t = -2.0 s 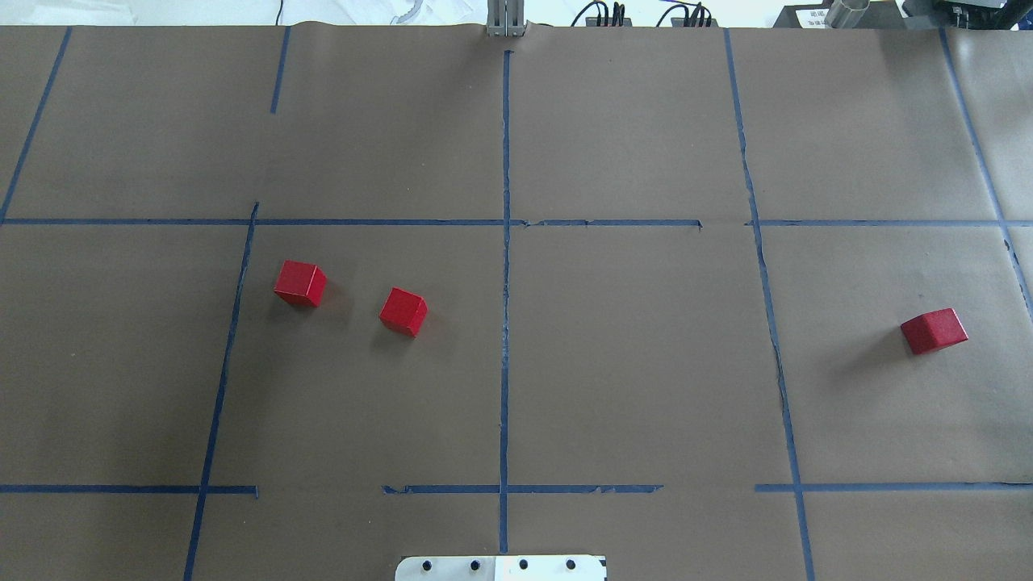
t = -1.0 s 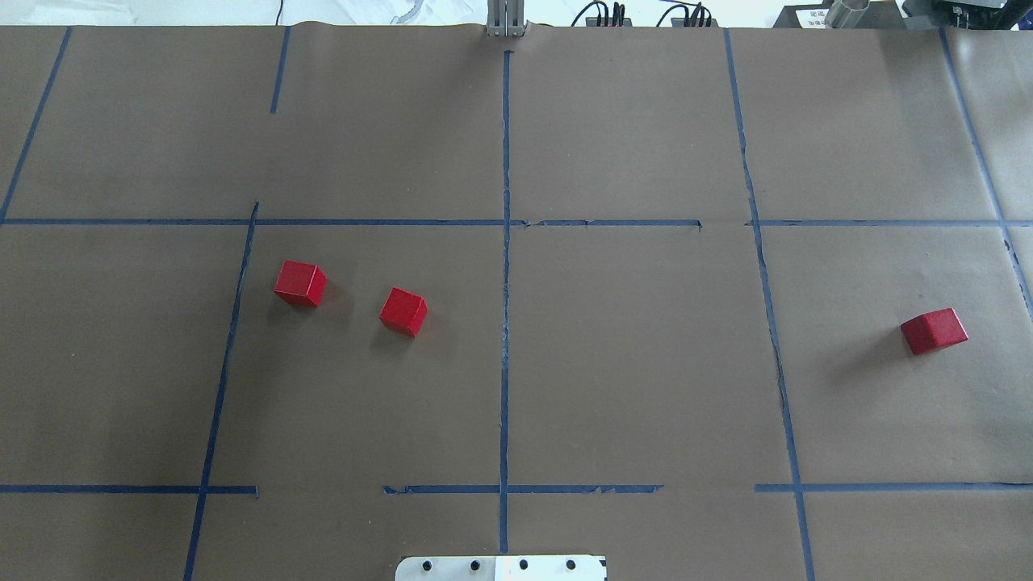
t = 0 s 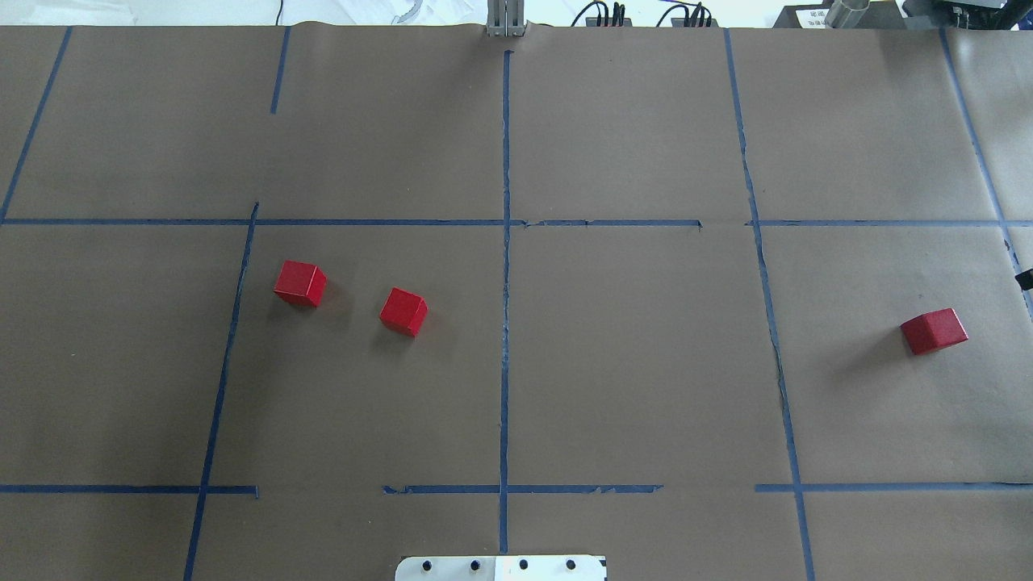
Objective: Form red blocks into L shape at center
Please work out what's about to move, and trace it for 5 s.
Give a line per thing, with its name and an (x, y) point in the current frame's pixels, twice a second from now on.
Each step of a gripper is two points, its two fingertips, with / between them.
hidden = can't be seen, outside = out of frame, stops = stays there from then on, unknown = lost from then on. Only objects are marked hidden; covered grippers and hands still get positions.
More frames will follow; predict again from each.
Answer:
red cube: (935, 331) (935, 331) (935, 331) (935, 331) (936, 331) (891, 313) (700, 332) (579, 341) (492, 345) (487, 350) (504, 358)
robot's right gripper: (1022, 284)/outside (945, 305)/(996, 291) (919, 326)/(970, 311) (921, 331)/(972, 316) (916, 331)/(953, 320) (839, 311)/(869, 304) (664, 329)/(697, 328) (558, 331)/(594, 336) (481, 339)/(517, 344) (471, 344)/(507, 347) (487, 353)/(522, 355)

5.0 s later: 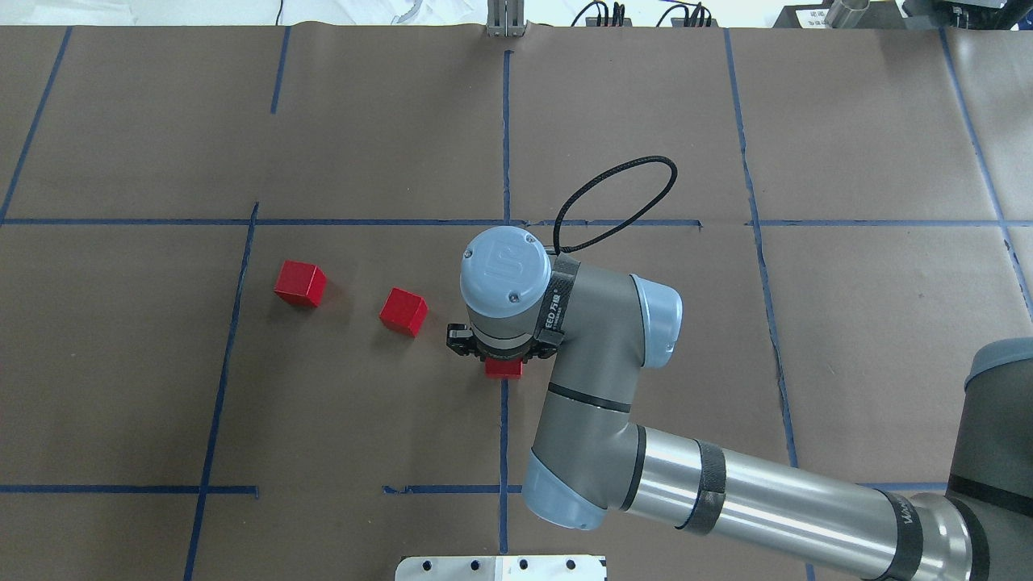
red cube: (403, 311) (403, 311) (403, 311) (403, 311) (403, 311) (403, 311) (403, 311) (405, 311) (410, 311) (437, 299) (481, 302)
robot's left gripper: outside outside outside outside (106, 258)/(151, 277) (286, 284)/(338, 300) (365, 305)/(420, 319) (374, 306)/(428, 320) (389, 309)/(424, 319) (421, 293)/(454, 301) (464, 301)/(499, 302)
robot's right gripper: (487, 353)/(522, 355) (490, 354)/(526, 355) (482, 346)/(544, 348) (539, 310)/(606, 316) (628, 286)/(694, 293) (671, 286)/(737, 290) (686, 290)/(752, 292) (695, 294)/(761, 295) stops

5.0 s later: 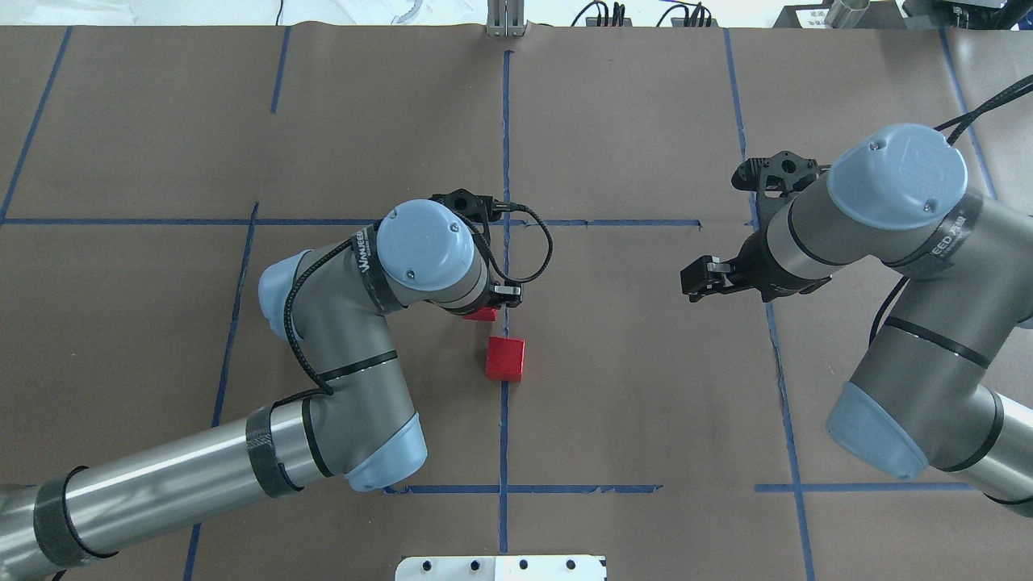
red cube: (481, 302) (502, 318) (503, 322) stops
robot's left gripper: (464, 301)/(499, 302) (486, 323)/(521, 324) (488, 330)/(524, 331) (490, 330)/(525, 332) (489, 332)/(526, 333) (481, 330)/(534, 332) (454, 280)/(516, 282) (345, 243)/(406, 249) (281, 248)/(340, 259) (265, 250)/(322, 263) (270, 274)/(328, 279)

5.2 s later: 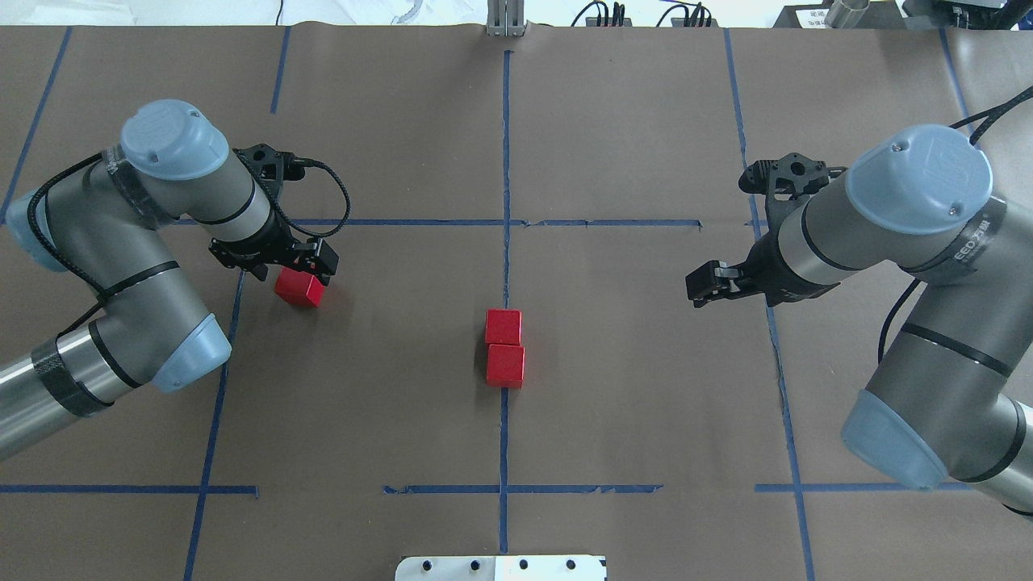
red cube: (300, 284) (310, 274) (320, 265) (366, 267) (421, 288) (447, 319) (454, 321) (459, 320) (461, 323) (464, 325) (468, 328)
robot's left gripper: (270, 277)/(327, 281) (276, 280)/(328, 284) (297, 271)/(331, 271) (351, 261)/(383, 245) (414, 307)/(430, 276) (441, 340)/(448, 305) (450, 343)/(454, 308) (459, 340)/(460, 305) (460, 345)/(461, 311) (464, 348)/(465, 313) (467, 350)/(468, 316)

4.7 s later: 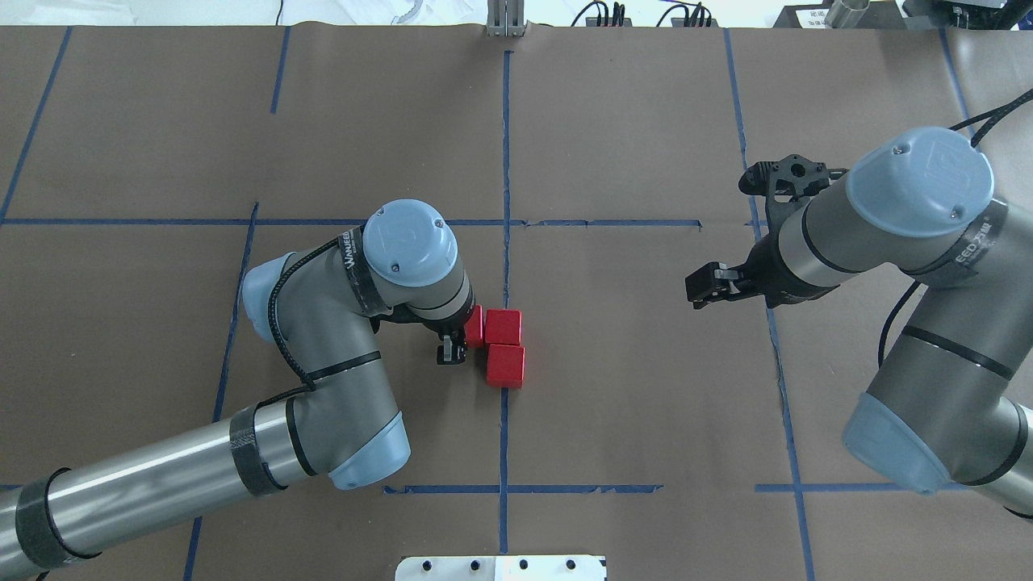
robot's left gripper: (466, 348)/(466, 314) (468, 351)/(470, 317) (469, 356)/(471, 315) (474, 363)/(476, 304) (477, 348)/(481, 286) (394, 318)/(417, 255) (235, 307)/(286, 257) (29, 279)/(101, 256) outside outside outside
robot's right gripper: (699, 302)/(765, 301) (703, 304)/(769, 303) (703, 304)/(770, 303) (703, 304)/(770, 303) (706, 303)/(773, 302) (788, 257)/(854, 258) (932, 221)/(995, 220) outside outside outside outside

